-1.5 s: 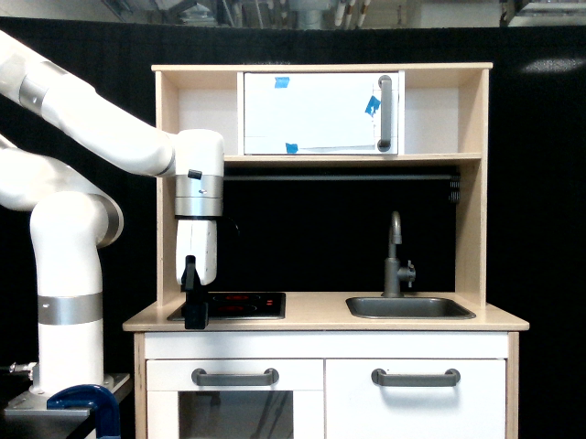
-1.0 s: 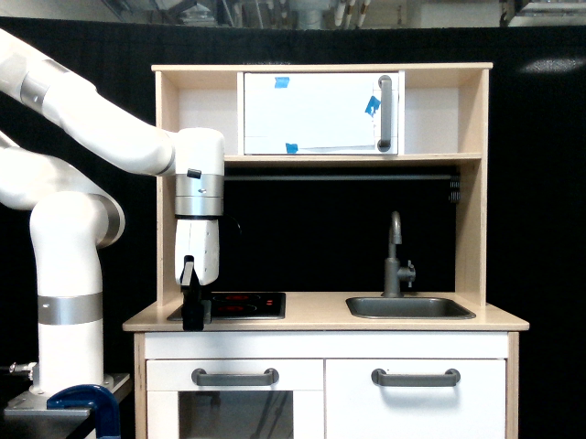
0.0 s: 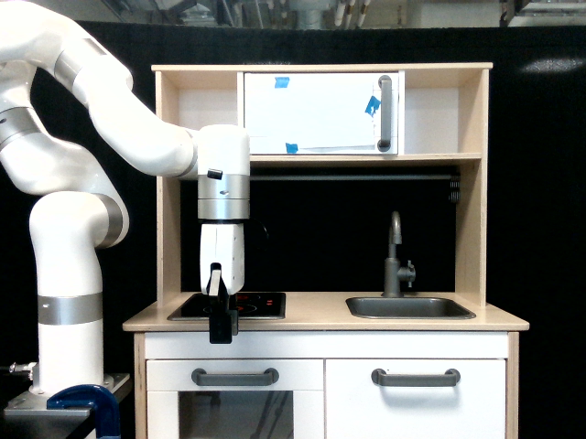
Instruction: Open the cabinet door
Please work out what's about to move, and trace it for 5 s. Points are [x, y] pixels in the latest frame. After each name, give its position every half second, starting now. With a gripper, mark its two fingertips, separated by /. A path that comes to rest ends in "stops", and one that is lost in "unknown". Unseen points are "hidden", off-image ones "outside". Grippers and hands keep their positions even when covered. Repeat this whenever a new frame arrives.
gripper: [230, 322]/[218, 335] [272, 321]/[259, 335] [340, 307]/[335, 320] [388, 304]/[396, 319] [414, 300]/[431, 322] [419, 299]/[440, 327] [409, 302]/[441, 337] [413, 303]/[429, 339] [411, 305]/[422, 339] [409, 306]/[423, 341] [412, 315]/[427, 350]

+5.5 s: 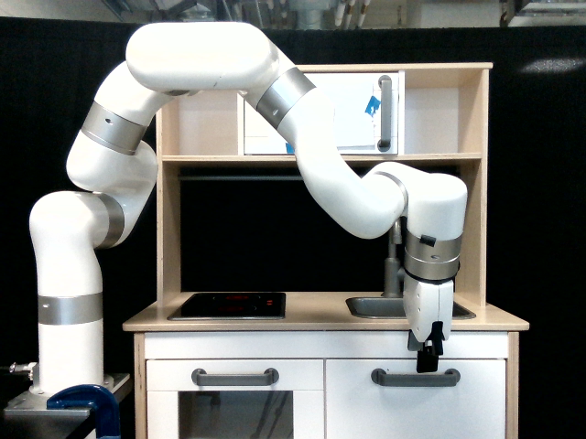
white cabinet door with gray handle: [416, 400] [416, 400] [416, 400] [416, 400] [416, 400] [418, 401] [422, 402] [432, 404] [439, 405] [447, 407] [454, 408]
gripper: [414, 334]/[429, 370] [412, 346]/[426, 382] [411, 355]/[425, 391] [403, 363]/[416, 399] [401, 367]/[414, 403] [403, 372]/[416, 410] [413, 381]/[428, 421] [428, 385]/[445, 427] [440, 386]/[458, 429] [450, 388]/[470, 432] [460, 388]/[481, 433]

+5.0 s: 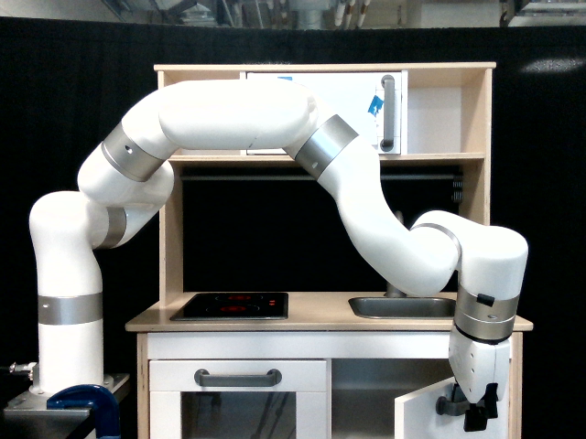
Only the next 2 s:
gripper: [460, 388]/[481, 433] [463, 388]/[485, 434] [466, 383]/[488, 429] [470, 370]/[493, 414] [472, 349]/[496, 391]

